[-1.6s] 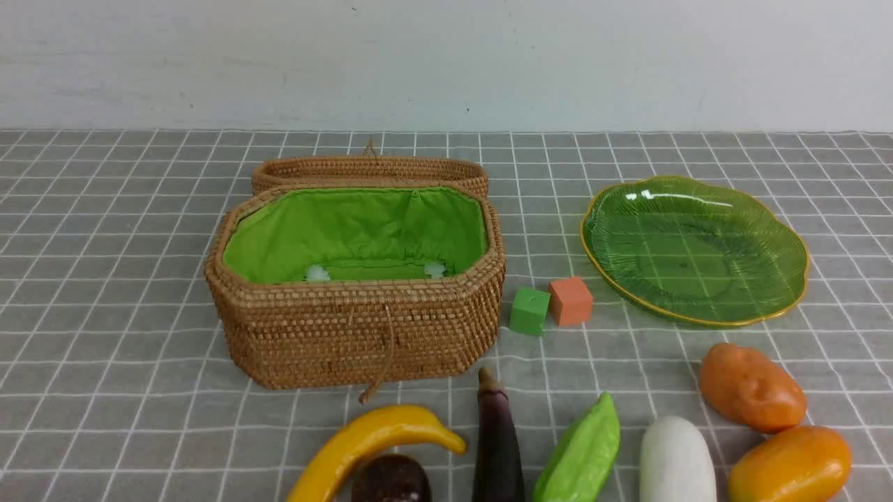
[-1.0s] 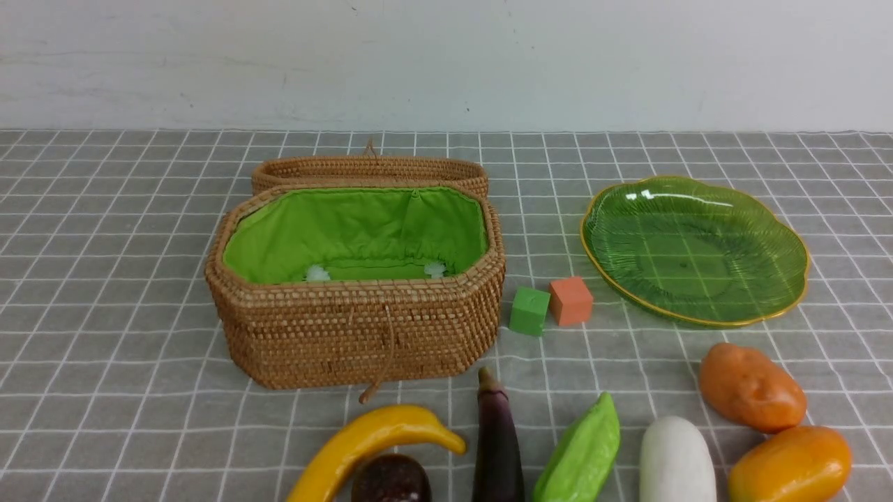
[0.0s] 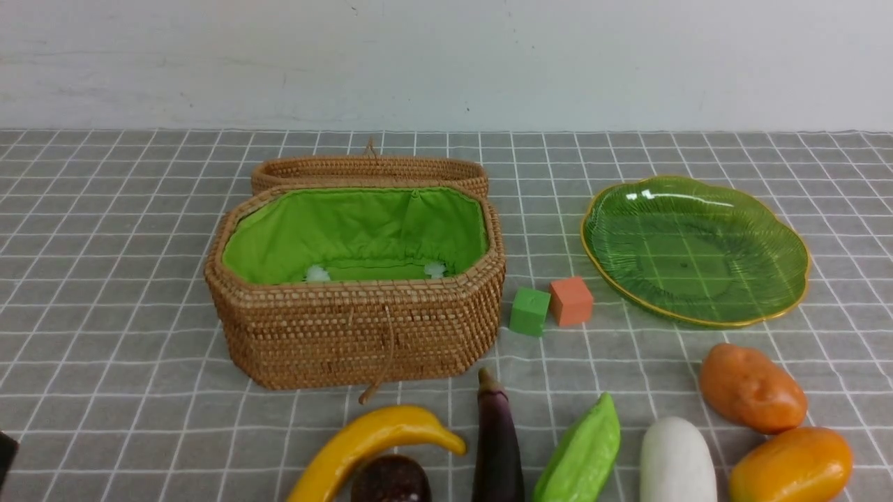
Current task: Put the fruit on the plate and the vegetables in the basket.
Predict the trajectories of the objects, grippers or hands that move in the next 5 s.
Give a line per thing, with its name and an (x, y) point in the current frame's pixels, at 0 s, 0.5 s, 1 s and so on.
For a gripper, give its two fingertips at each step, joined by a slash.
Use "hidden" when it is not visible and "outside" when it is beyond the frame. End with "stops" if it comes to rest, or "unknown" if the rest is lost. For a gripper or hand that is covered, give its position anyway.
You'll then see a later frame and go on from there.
dark purple plum: (391, 485) (391, 485) (391, 485) (392, 485) (395, 485) (400, 484) (406, 479) (405, 475) (515, 384) (625, 293) (696, 237)
robot's left gripper: outside/(6, 453) outside (7, 341)/(50, 331) (265, 433)/(330, 450) (342, 479)/(419, 493) (367, 479)/(433, 490) (368, 484)/(430, 496) (367, 473)/(429, 484) (485, 318)/(549, 327) (645, 215)/(701, 211) (655, 247)/(722, 242)

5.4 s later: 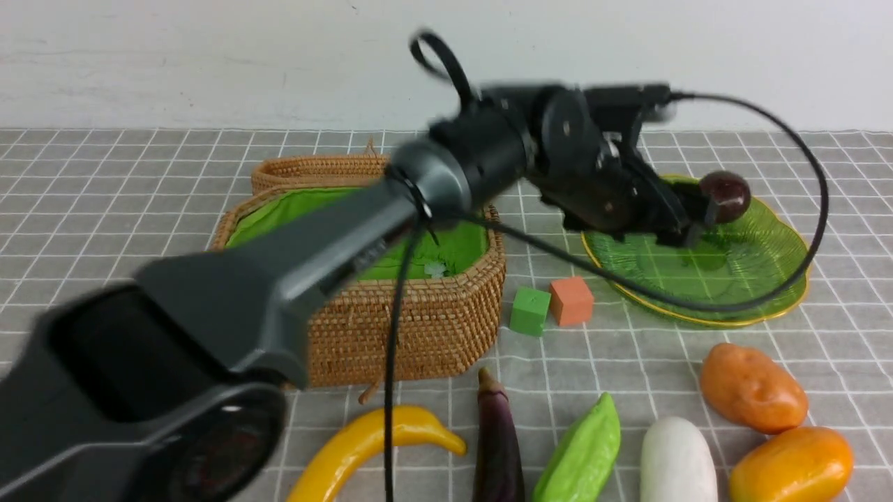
dark purple plum: (723, 197) (687, 229) (662, 241) (657, 244) (652, 246) stops
yellow banana: (361, 449) (361, 449) (361, 449) (344, 442) (505, 233) (638, 175) (638, 222) (658, 229) (690, 264) (726, 276) (726, 276)
robot's left gripper: (633, 224)/(698, 234) (324, 198)/(392, 240) (302, 454)/(358, 494) (299, 476)/(331, 497) (466, 279)/(507, 281) (642, 188)/(675, 181) (604, 264)/(634, 259) (617, 244)/(653, 235) (617, 200)/(677, 190) outside (306, 73)/(383, 76)

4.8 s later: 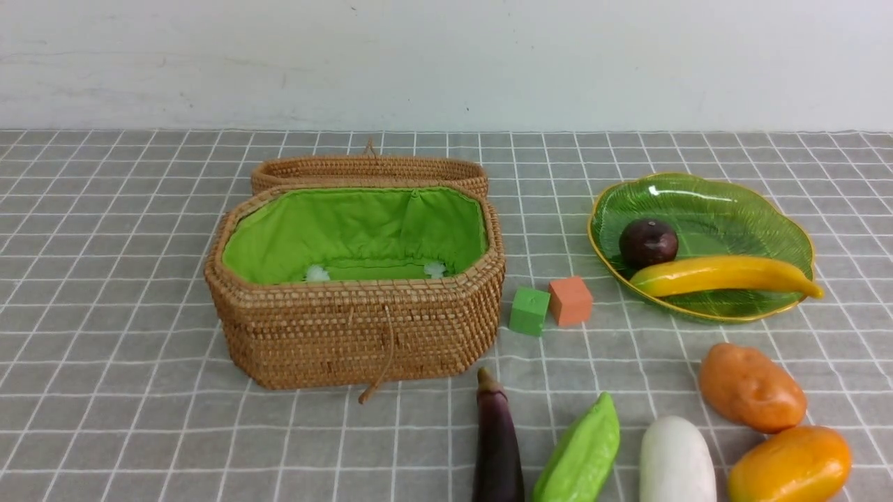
purple eggplant: (497, 450) (497, 450) (490, 446) (475, 435) (442, 369) (368, 156) (390, 244) (384, 283) stops
green gourd: (578, 459) (578, 459) (578, 459) (578, 459) (578, 459) (578, 459) (578, 459) (569, 438) (524, 335) (480, 232) (401, 198)
robot's left gripper: outside (399, 447)/(471, 470) (463, 423)/(523, 437) (470, 441)/(511, 451) (461, 364)/(512, 375) (330, 151)/(366, 125) (350, 184)/(401, 135) (503, 306)/(569, 324) (575, 452)/(633, 483) (534, 346)/(586, 363) (310, 118)/(363, 125)

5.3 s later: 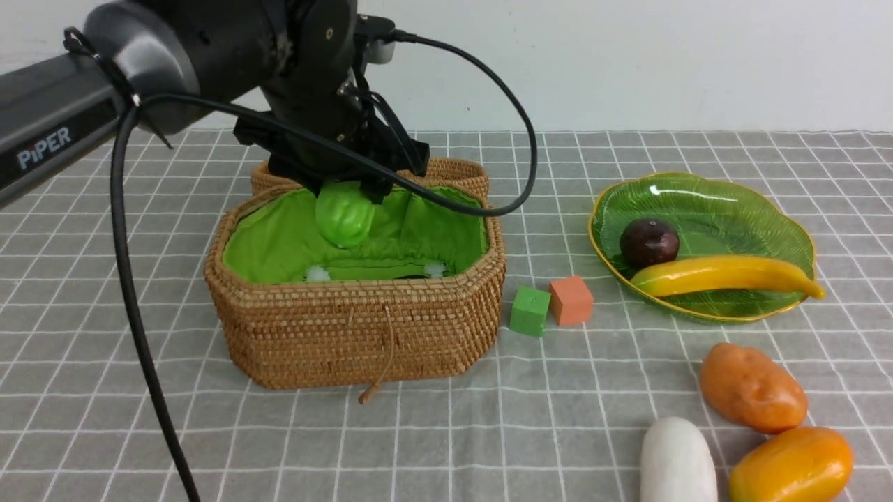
green gourd: (346, 205) (377, 259) (367, 271) stops
robot's left gripper: (325, 182)/(380, 192) (223, 127)/(299, 136) outside outside outside outside outside stops

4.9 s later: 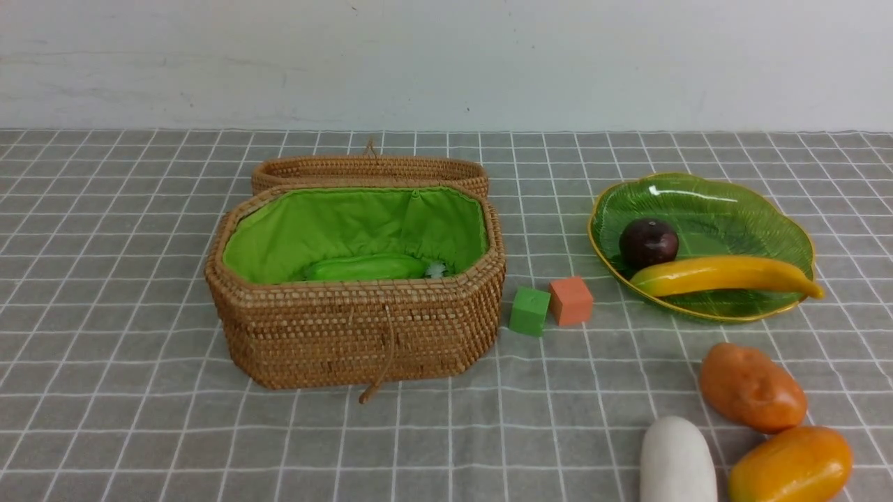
white radish with leaves: (678, 471) (678, 471) (678, 471) (624, 455) (610, 453) (604, 455) (612, 458) (580, 348) (537, 209) (468, 229) (399, 248)
robot's right gripper: outside (707, 488)/(773, 477) (642, 494)/(709, 490) (602, 457)/(654, 470) (589, 457)/(640, 468) (605, 362)/(605, 362) (601, 390)/(641, 376) outside/(623, 489) (493, 232)/(556, 215) (353, 175)/(412, 153) (432, 182)/(496, 148)

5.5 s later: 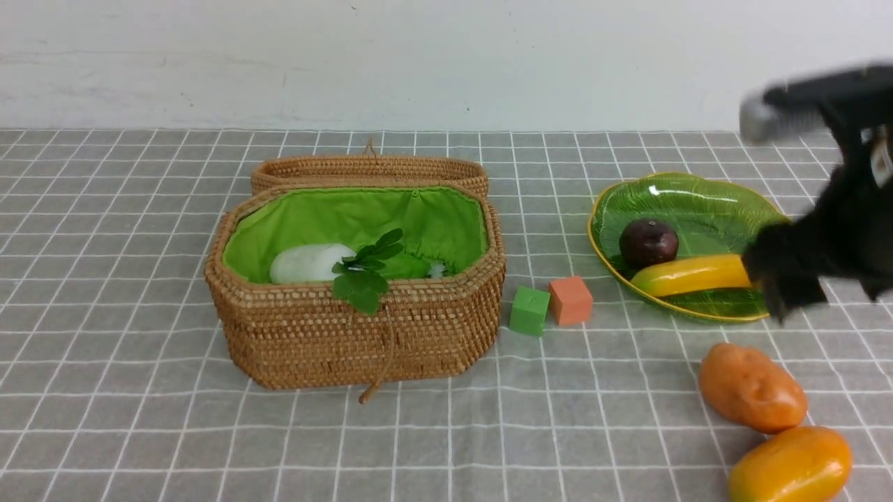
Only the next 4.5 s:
brown potato: (752, 388) (755, 388) (759, 388) (711, 319) (479, 161) (427, 165) (433, 214) (437, 244) stops
orange mango: (790, 467) (790, 467) (790, 467) (790, 467) (790, 467) (790, 467) (790, 467) (762, 406) (694, 254) (626, 102)
robot's right gripper: (768, 302)/(856, 282) (733, 370)/(794, 345) (720, 390)/(771, 361) (690, 317)/(745, 299) (427, 124)/(480, 103) (400, 150)/(464, 130) (683, 162)/(763, 139) (777, 415)/(856, 465) (753, 464)/outside (609, 133)/(658, 146)

